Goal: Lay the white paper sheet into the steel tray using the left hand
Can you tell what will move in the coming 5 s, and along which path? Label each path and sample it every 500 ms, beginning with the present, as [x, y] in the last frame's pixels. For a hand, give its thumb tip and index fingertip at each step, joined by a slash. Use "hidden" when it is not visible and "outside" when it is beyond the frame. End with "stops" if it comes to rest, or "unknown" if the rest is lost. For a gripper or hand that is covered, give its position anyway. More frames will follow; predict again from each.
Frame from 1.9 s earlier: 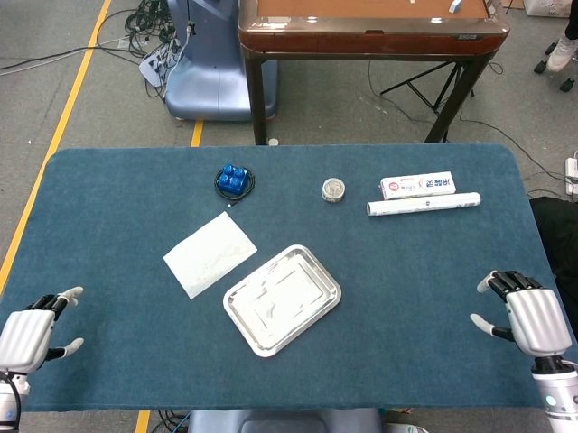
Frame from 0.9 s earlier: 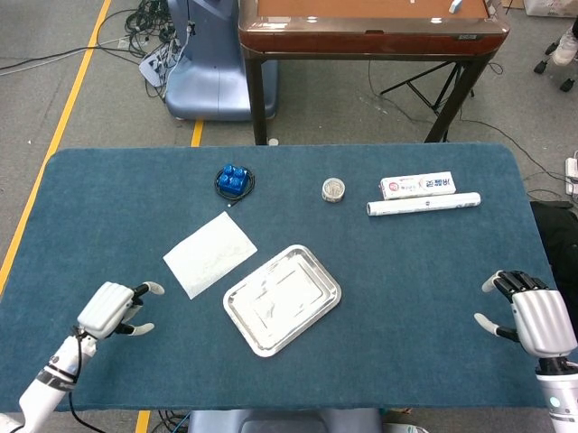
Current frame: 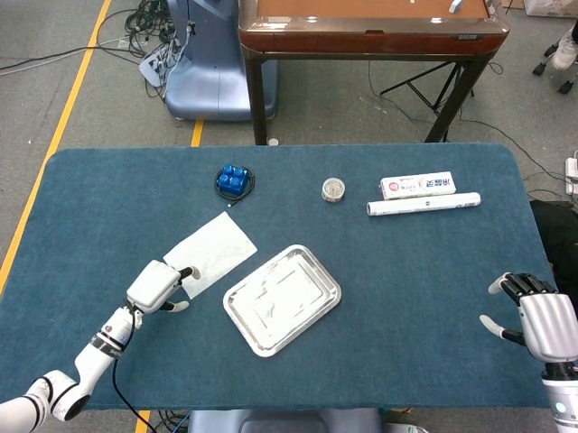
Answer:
left robot hand: [188, 304]/[198, 276] [184, 295]/[192, 274] [176, 292]/[185, 273] [175, 292]/[184, 272] [175, 291]/[184, 271] [178, 291]/[186, 271] [180, 289]/[189, 271] [185, 283]/[190, 272] [186, 280]/[190, 273] [187, 282]/[191, 274] [193, 280]/[196, 273]

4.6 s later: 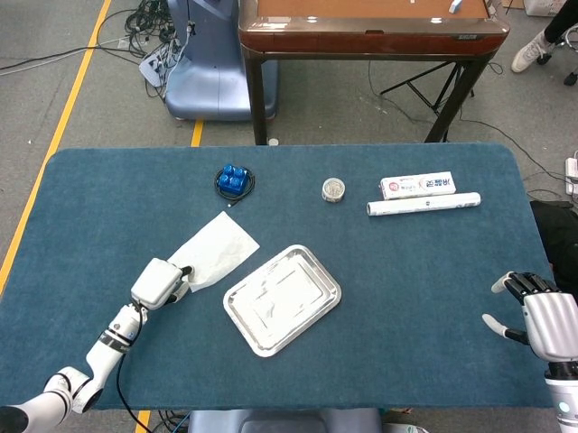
white paper sheet: [212, 253] [220, 255] [250, 279] [257, 294] [261, 303] [257, 301] [252, 303] [256, 306] [273, 301] [281, 299] [281, 299]
left robot hand: [188, 282]/[191, 274] [194, 280]/[197, 273] [209, 285]/[211, 278] [218, 300]/[222, 294] [225, 310]/[229, 305] [222, 312]/[227, 307] [221, 319]/[226, 313] [225, 328]/[232, 319] [225, 333]/[237, 313] [221, 331]/[236, 312] [226, 321]/[242, 306]

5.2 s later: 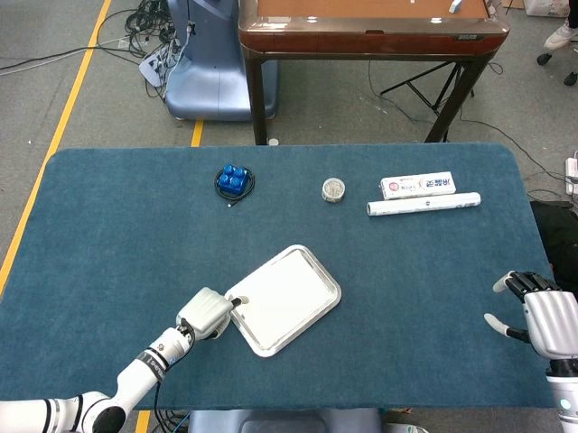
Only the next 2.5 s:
left robot hand: [229, 317]/[247, 301] [233, 318]/[248, 304] [237, 321]/[252, 308] [224, 309]/[239, 292] [166, 307]/[182, 282] [124, 325]/[138, 296]

